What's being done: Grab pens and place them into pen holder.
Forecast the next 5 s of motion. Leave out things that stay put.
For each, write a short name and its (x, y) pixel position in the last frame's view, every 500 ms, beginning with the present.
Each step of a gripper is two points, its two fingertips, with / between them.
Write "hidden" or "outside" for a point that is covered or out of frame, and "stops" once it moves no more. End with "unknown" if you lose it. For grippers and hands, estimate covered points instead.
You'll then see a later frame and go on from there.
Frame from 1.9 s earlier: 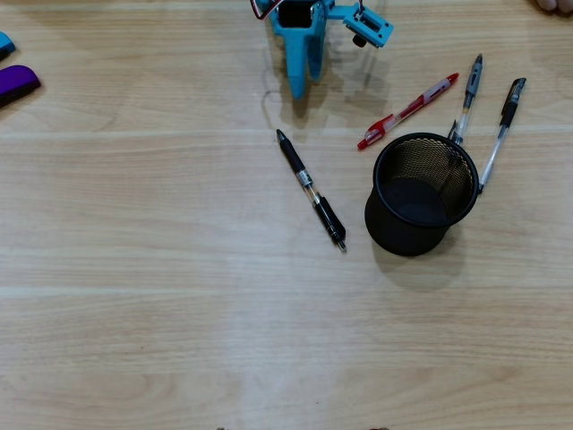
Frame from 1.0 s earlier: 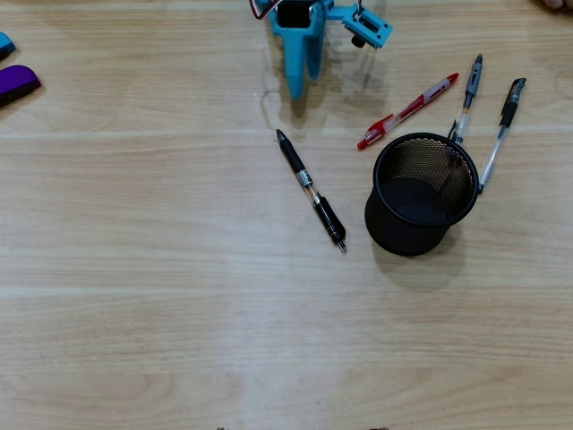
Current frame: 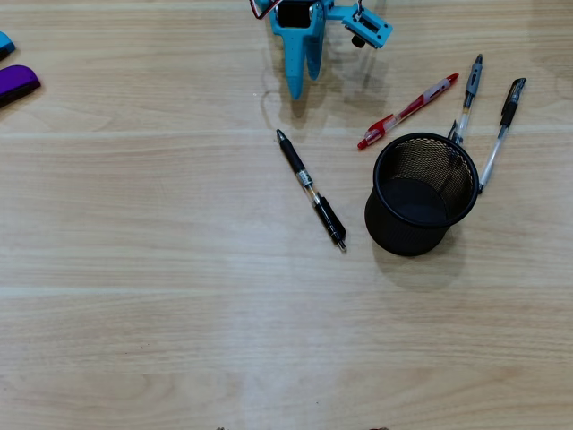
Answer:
black retractable pen: (311, 190) (311, 190) (311, 190) (311, 190) (305, 191) (315, 188) (434, 163) (434, 173) (433, 181) stops
gripper: (311, 81)/(301, 97) (313, 79)/(303, 94) (289, 116)/(258, 132) (312, 144)/(281, 160) (315, 155)/(290, 168) (285, 182)/(280, 184) (424, 164)/(417, 167) (423, 188)/(417, 192) (443, 154)/(425, 167) (421, 29)/(442, 52) (385, 66)/(406, 86)

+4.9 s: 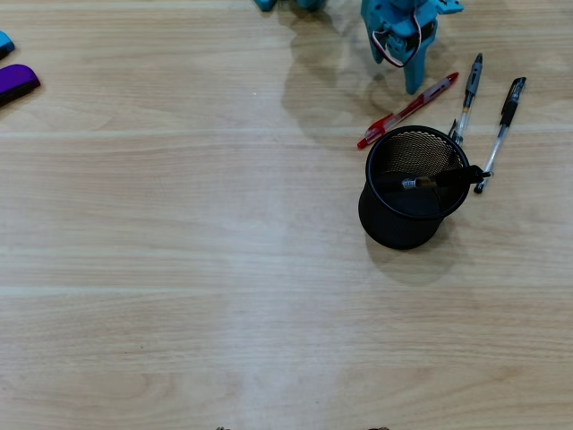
red pen: (408, 111) (408, 111) (407, 95) (405, 75) (442, 105) (449, 166) (438, 191) (433, 192) stops
grey-grip pen: (466, 106) (466, 106) (466, 106) (466, 106) (466, 106) (466, 106) (466, 106) (466, 106) (466, 106) (466, 106) (481, 88)
gripper: (384, 62)/(405, 82) (398, 80)/(420, 99) (397, 96)/(400, 100) (421, 72)/(423, 76) (439, 93)/(433, 96) (466, 170)/(460, 173) (466, 183)/(447, 193) (465, 61)/(446, 80) (483, 82)/(458, 88) (476, 113)/(454, 118) (485, 64)/(479, 65)

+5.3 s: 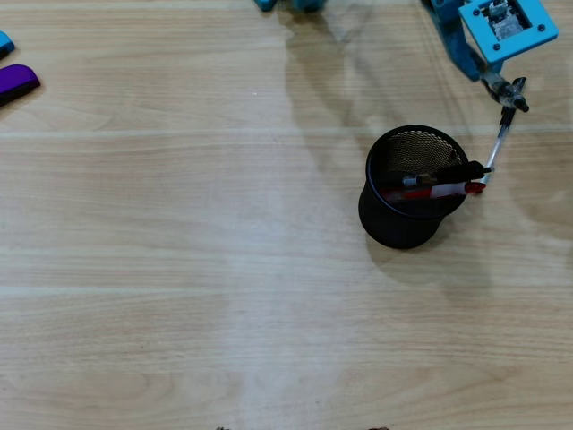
grey-grip pen: (489, 78) (463, 153) (439, 186) (418, 201) stops
clear pen with black cap: (502, 135) (502, 135) (502, 135) (503, 135) (512, 137) (521, 138) (528, 139) (516, 135) (455, 179) (432, 192) (432, 192)
gripper: (498, 74)/(492, 77) (461, 180)/(456, 182) (464, 167)/(443, 178) (510, 90)/(497, 106) (532, 93)/(510, 98) (530, 132)/(508, 137) (529, 138)/(525, 139) outside (453, 179)/(450, 181) (447, 180)/(431, 192) (370, 60)/(365, 64)

